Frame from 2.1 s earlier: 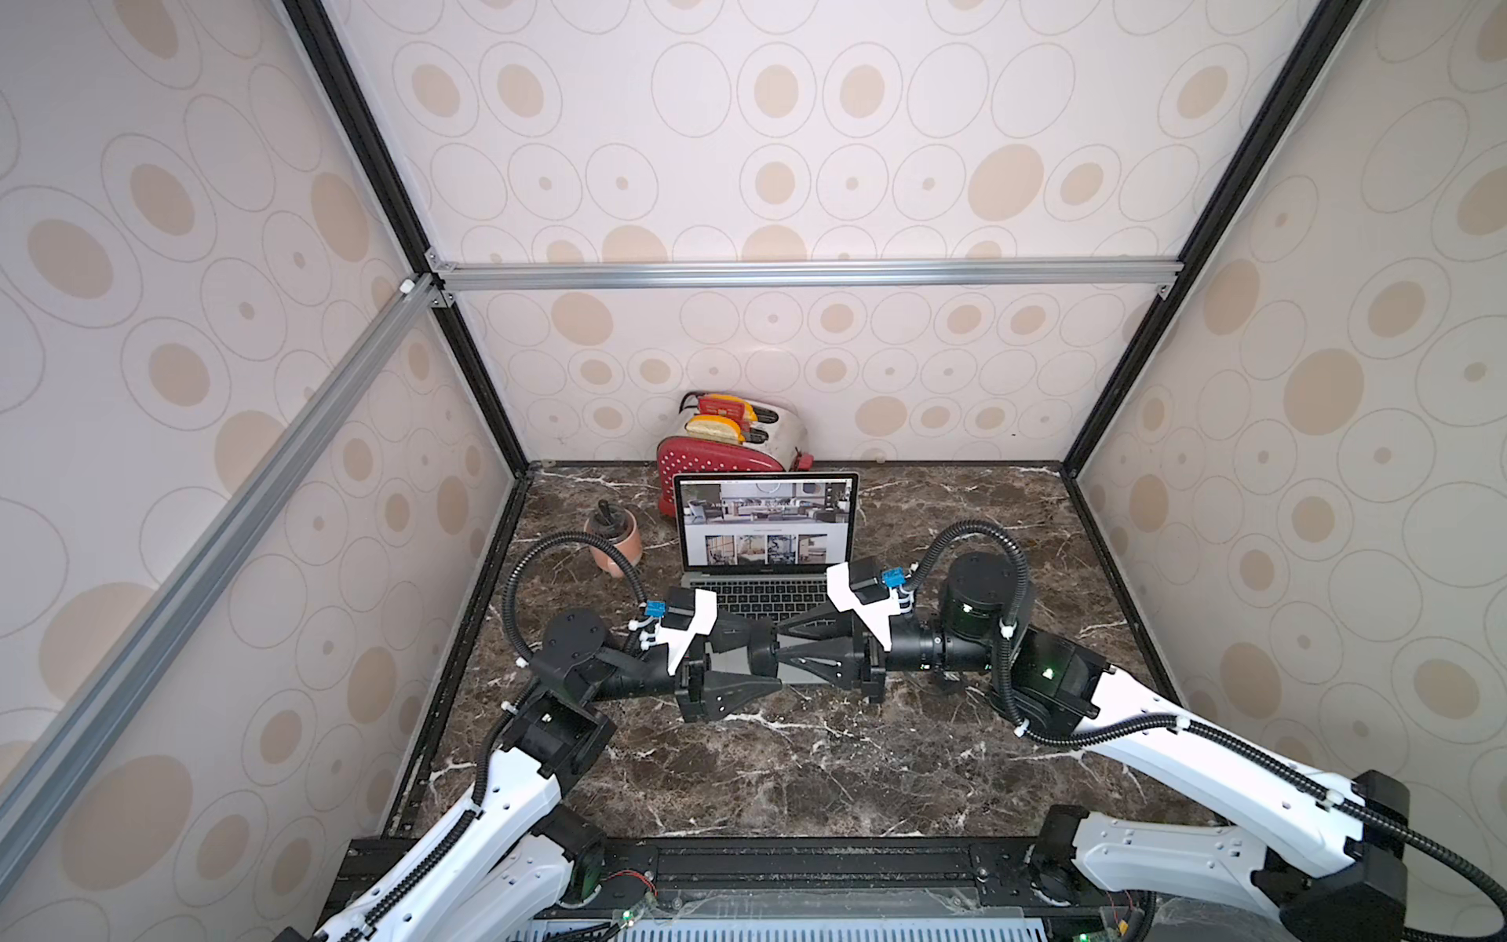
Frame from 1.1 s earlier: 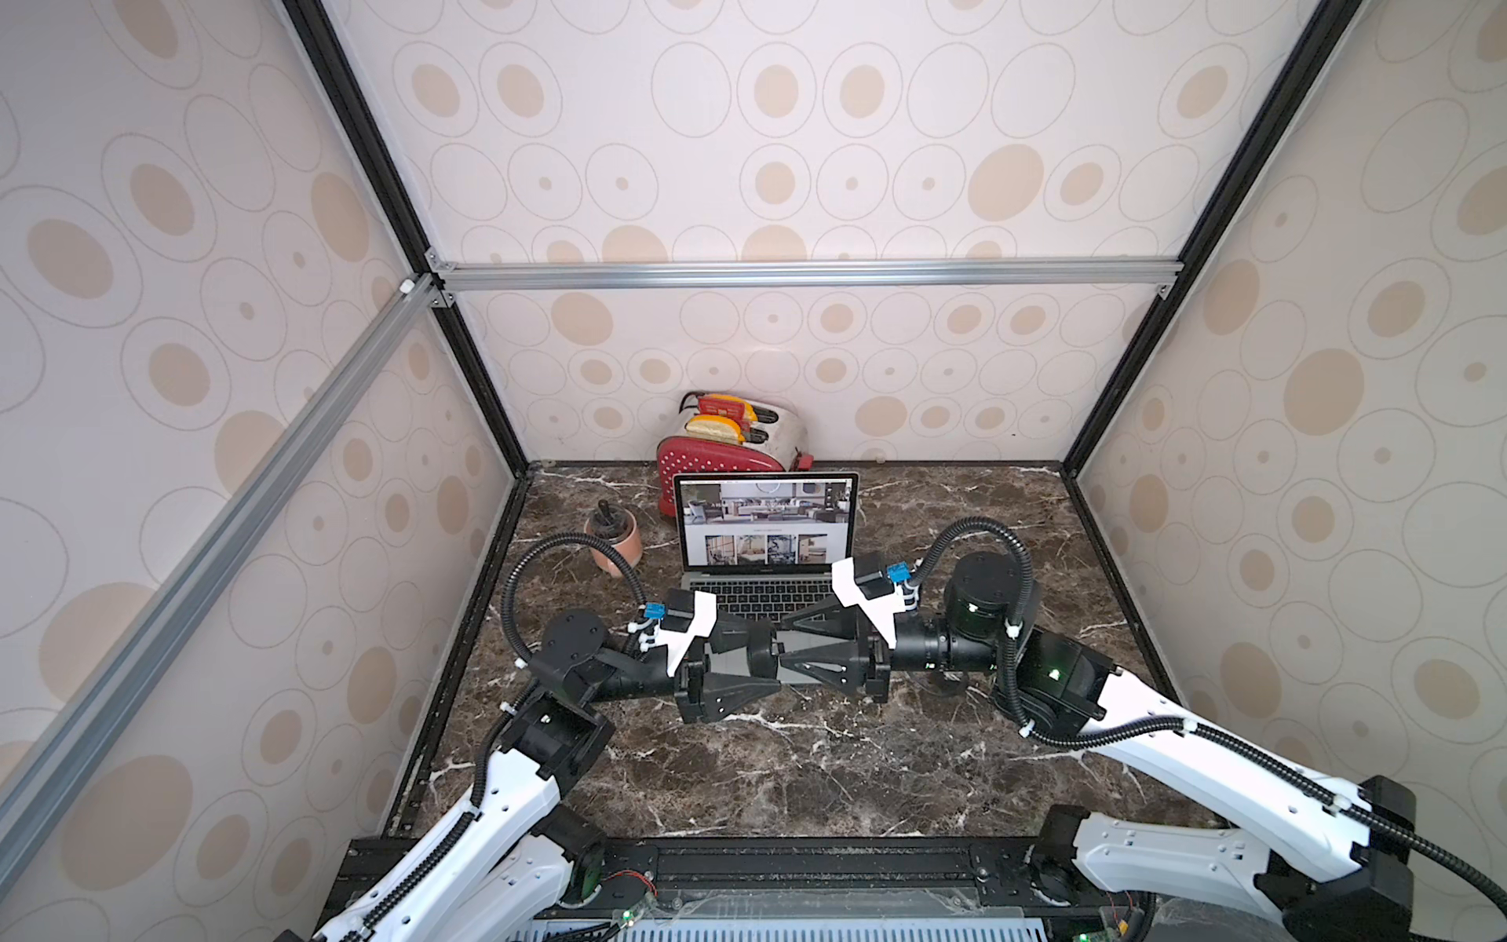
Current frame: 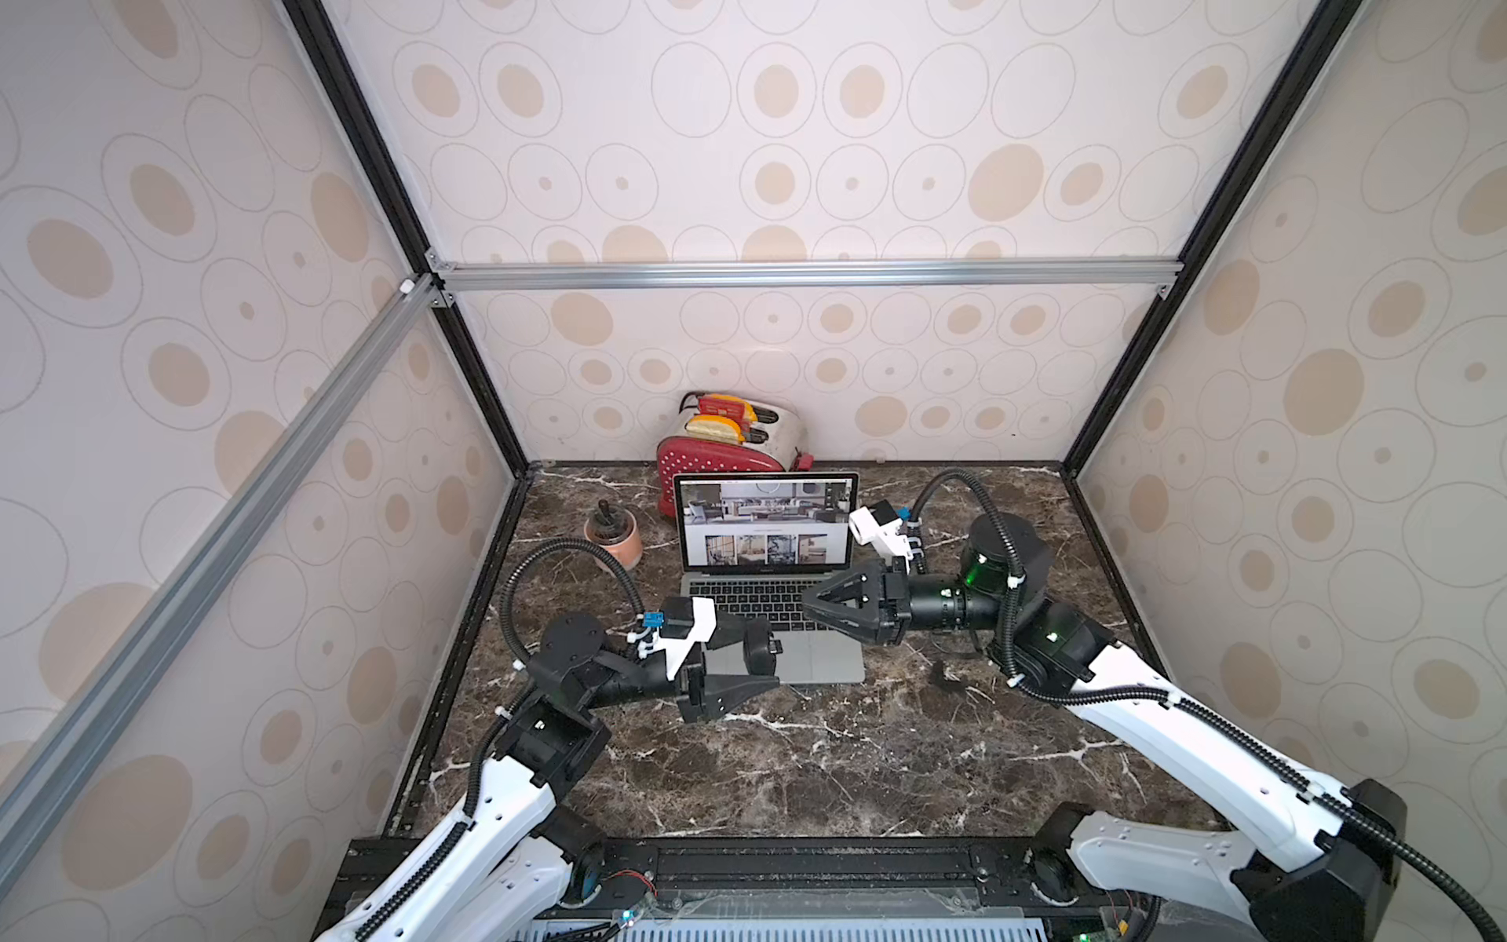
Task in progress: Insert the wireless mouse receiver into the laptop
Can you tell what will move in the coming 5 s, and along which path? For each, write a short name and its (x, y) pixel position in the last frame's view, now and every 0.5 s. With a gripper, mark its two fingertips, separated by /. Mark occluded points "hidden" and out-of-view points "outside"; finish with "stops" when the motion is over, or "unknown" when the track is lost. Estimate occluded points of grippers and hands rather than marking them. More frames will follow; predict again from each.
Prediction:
black wireless mouse: (758, 648) (758, 648) (756, 648) (756, 648) (756, 648) (756, 648) (763, 659) (787, 713) (800, 751) (808, 770) (810, 770)
small USB receiver: (801, 601) (787, 641) (772, 643) (770, 645) (768, 645) (772, 644) (803, 639) (868, 635) (899, 639) (916, 629) (918, 620)
left gripper: (765, 624)/(777, 681) (765, 624)/(777, 681) (763, 624)/(777, 681) (763, 624)/(777, 681) (763, 624)/(777, 681) (763, 624)/(777, 681) (769, 637)/(780, 692) (786, 696)/(792, 744) (795, 732)/(801, 774) (803, 752)/(819, 793) (805, 754)/(820, 799)
right gripper: (803, 596)/(803, 605) (789, 636)/(789, 645) (775, 638)/(775, 648) (773, 640)/(773, 650) (770, 641)/(770, 650) (774, 640)/(774, 649) (806, 634)/(806, 644) (873, 630)/(873, 640) (901, 634)/(901, 643) (918, 625)/(918, 632) (920, 616)/(920, 623)

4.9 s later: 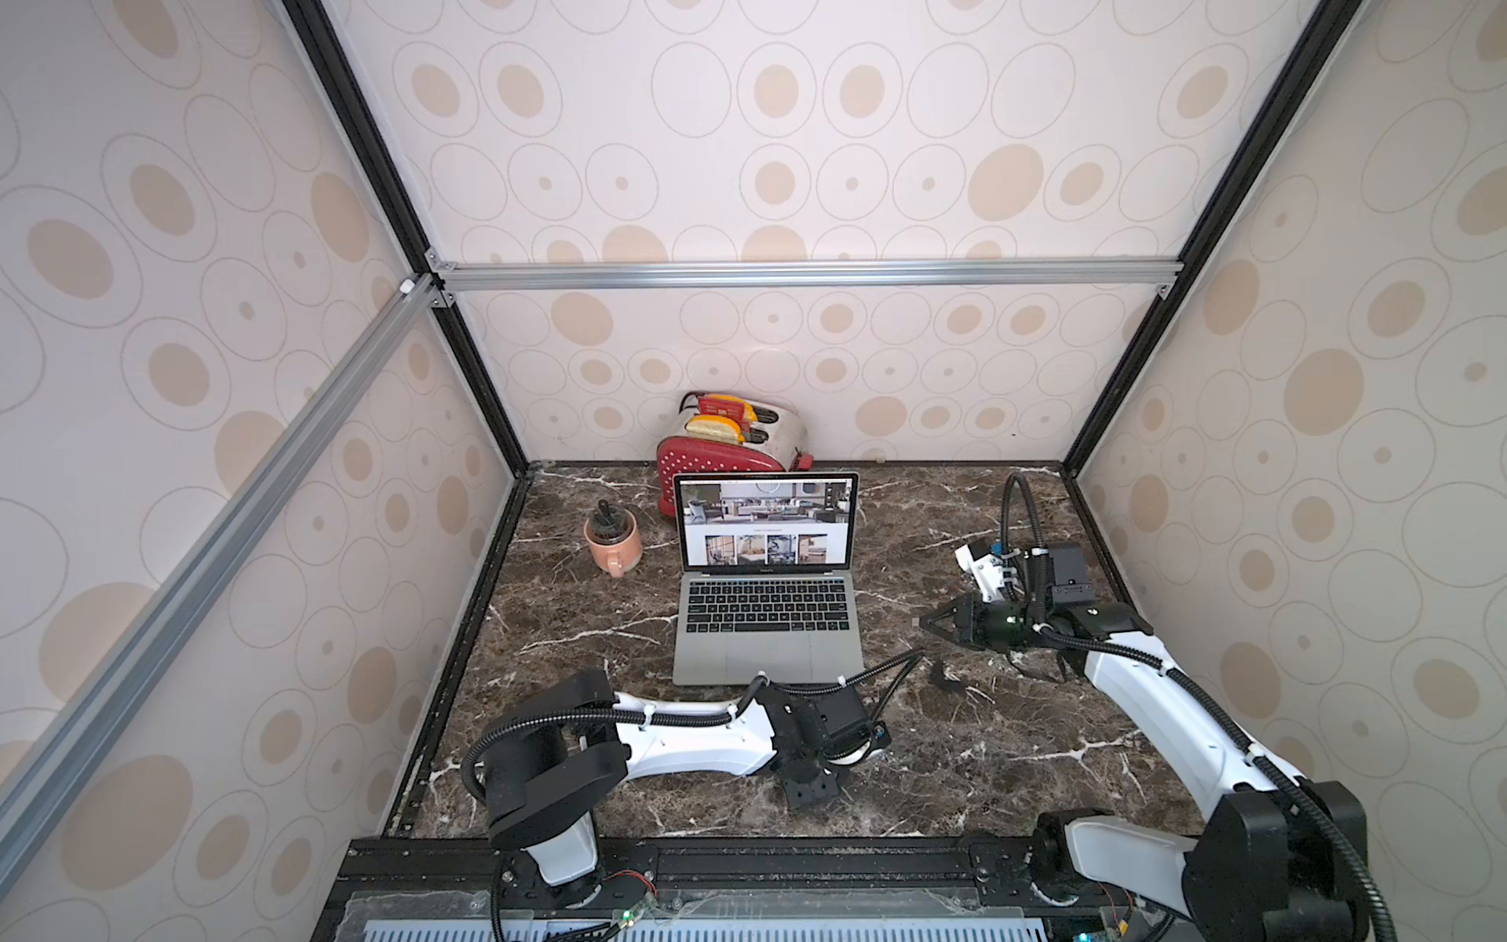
small USB receiver: (916, 622) (925, 615) (949, 605) (961, 601) (962, 600) (959, 598) (952, 596) (913, 601) (875, 604) (865, 603) (862, 603)
left gripper: (805, 754)/(819, 798) (805, 756)/(822, 803) (856, 697)/(875, 727) (866, 676)/(886, 700) (862, 671)/(883, 695) (859, 674)/(879, 697) (842, 685)/(862, 707) (807, 660)/(817, 686) (751, 607)/(745, 636) (710, 595)/(702, 621) (696, 594)/(685, 620)
right gripper: (918, 617)/(918, 624) (928, 612)/(928, 619) (951, 602)/(951, 610) (963, 596)/(963, 603) (964, 595)/(964, 602) (962, 593)/(962, 601) (956, 593)/(956, 601) (918, 599)/(918, 606) (879, 602)/(879, 609) (868, 601)/(868, 608) (864, 601)/(864, 608)

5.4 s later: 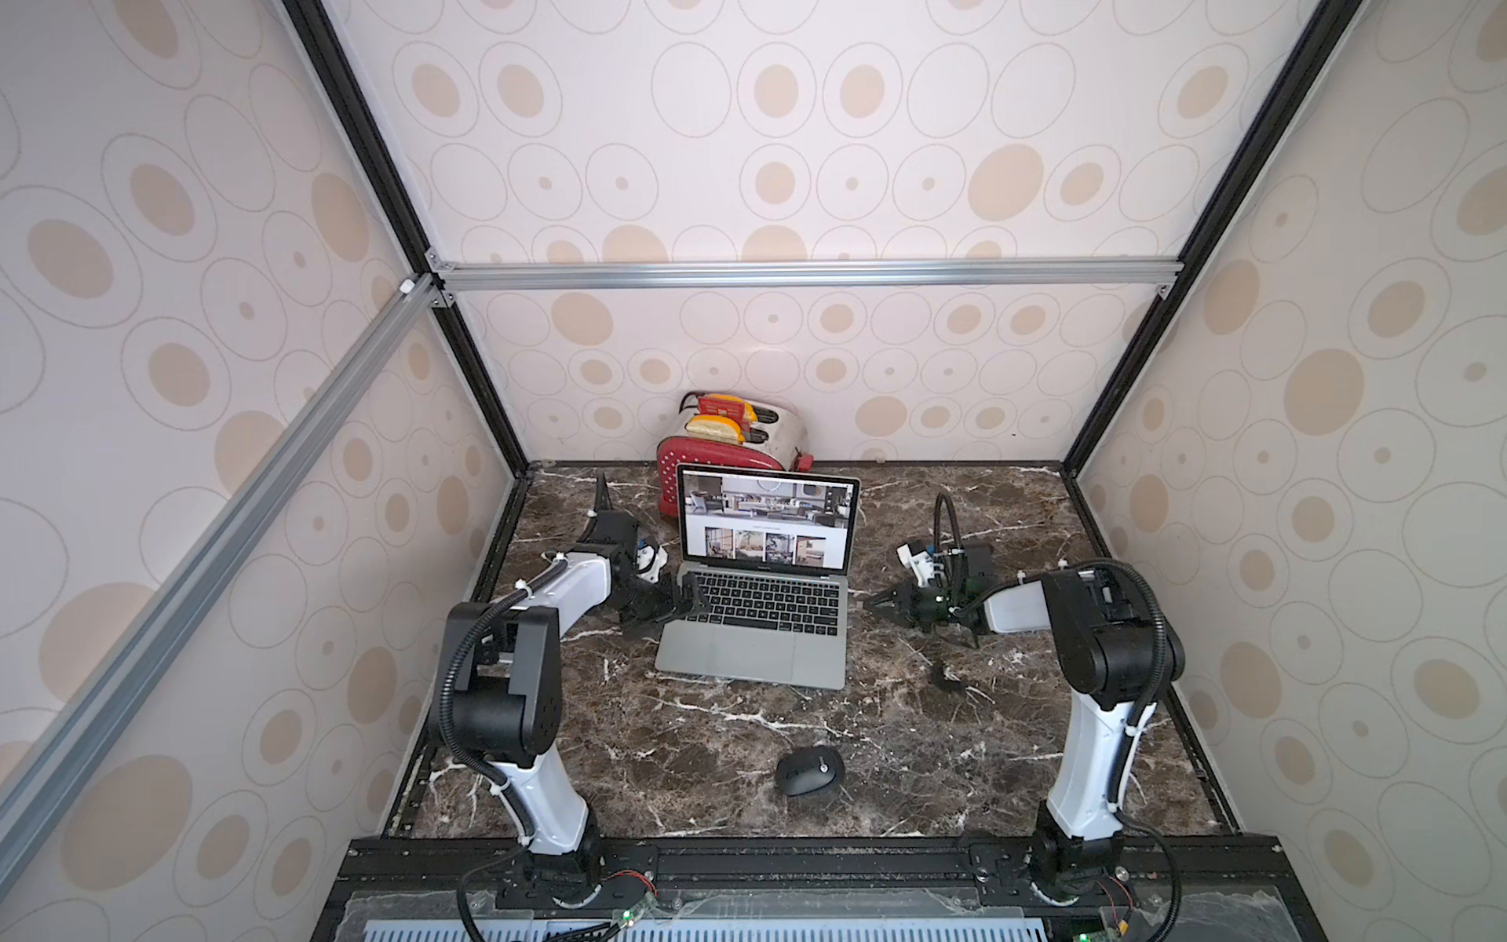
small USB receiver: (859, 603) (850, 603) (855, 608) (853, 600) (850, 596) (850, 596) (850, 597) (853, 603) (870, 618) (881, 636) (888, 637)
right gripper: (862, 601)/(862, 608) (852, 601)/(852, 608) (857, 605)/(857, 612) (855, 597)/(855, 604) (852, 593)/(852, 601) (852, 593)/(852, 601) (852, 594)/(852, 601) (856, 601)/(856, 608) (872, 613)/(872, 621) (883, 631)/(883, 638) (887, 626)/(897, 636)

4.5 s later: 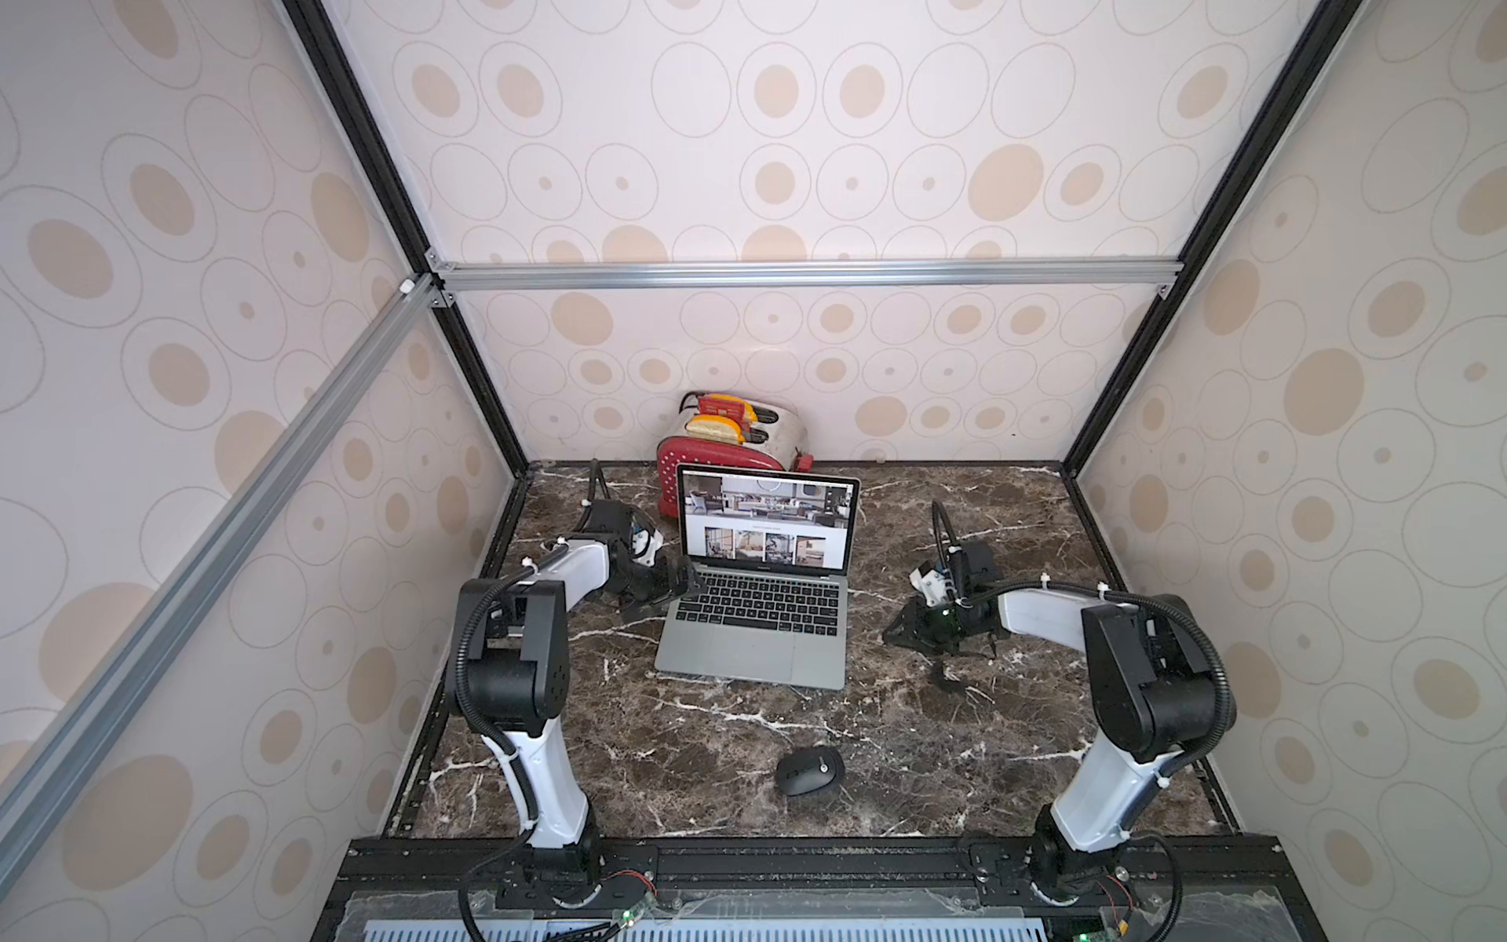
right gripper: (883, 631)/(883, 638) (887, 626)/(897, 636) (885, 637)/(903, 646) (883, 643)/(897, 651) (881, 646)/(890, 651) (882, 637)/(889, 642) (878, 619)/(885, 623) (870, 600)/(877, 604) (862, 605)/(869, 610) stops

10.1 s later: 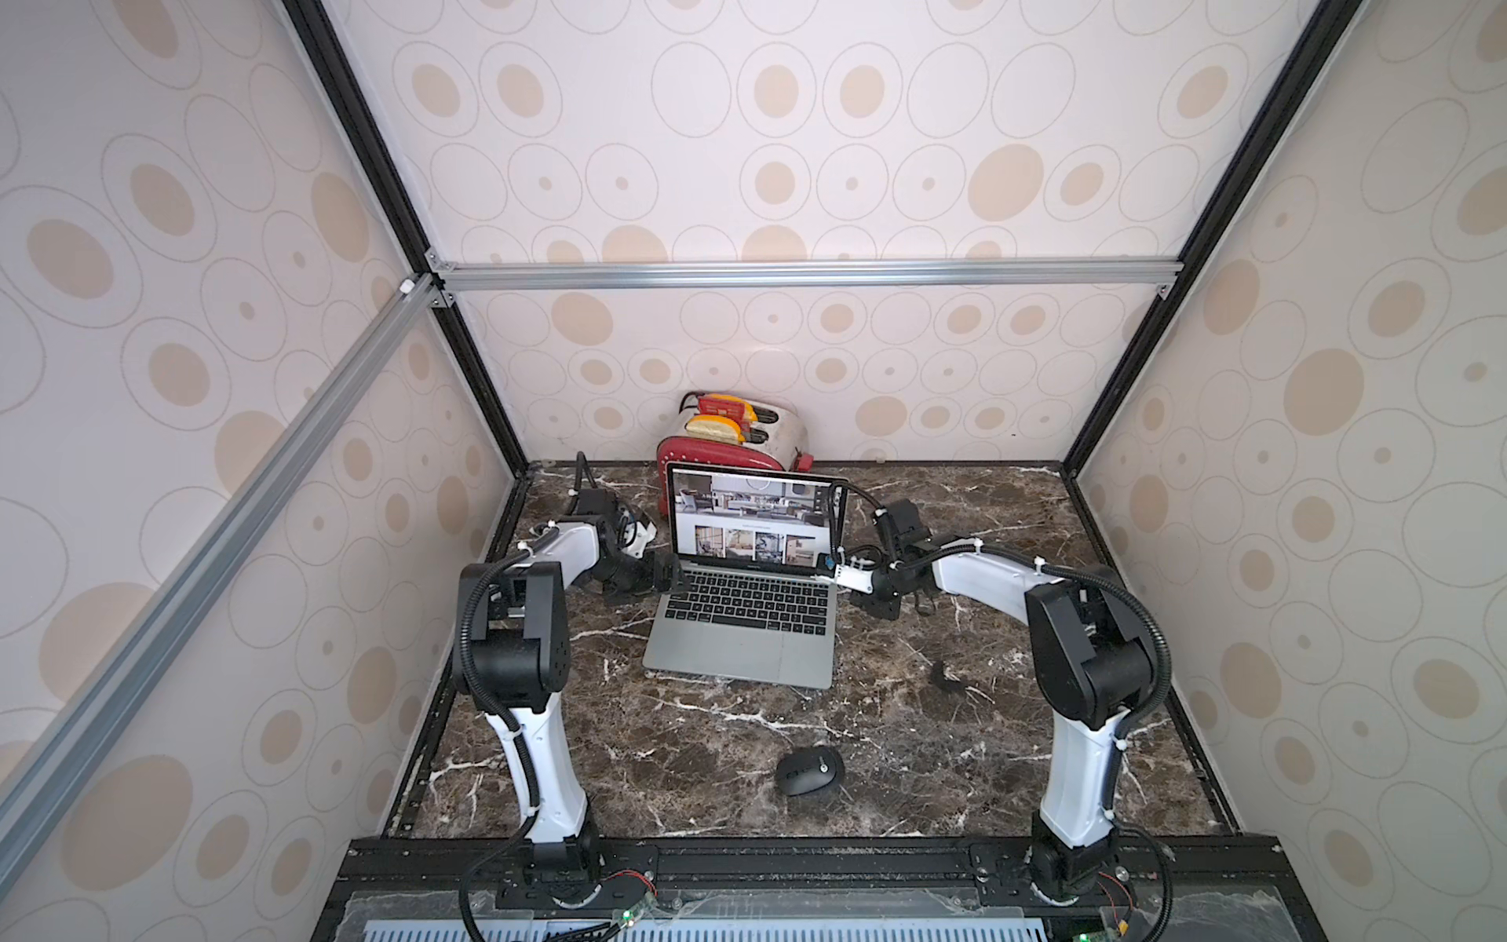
left gripper: (673, 565)/(662, 591) (671, 565)/(659, 591) (671, 565)/(659, 591) (671, 565)/(659, 591) (672, 564)/(660, 590) (678, 560)/(666, 586) (678, 560)/(666, 586) (678, 560)/(666, 586) (689, 579)/(678, 607) (760, 654)/(741, 684) (801, 723)/(772, 756)
right gripper: (850, 603)/(857, 610) (843, 608)/(850, 612) (840, 603)/(847, 608) (838, 605)/(845, 610) (838, 604)/(844, 609) (834, 601)/(841, 605) (845, 593)/(852, 601) (842, 605)/(849, 610) (848, 595)/(855, 602) (877, 617)/(887, 627) (902, 645)/(911, 657)

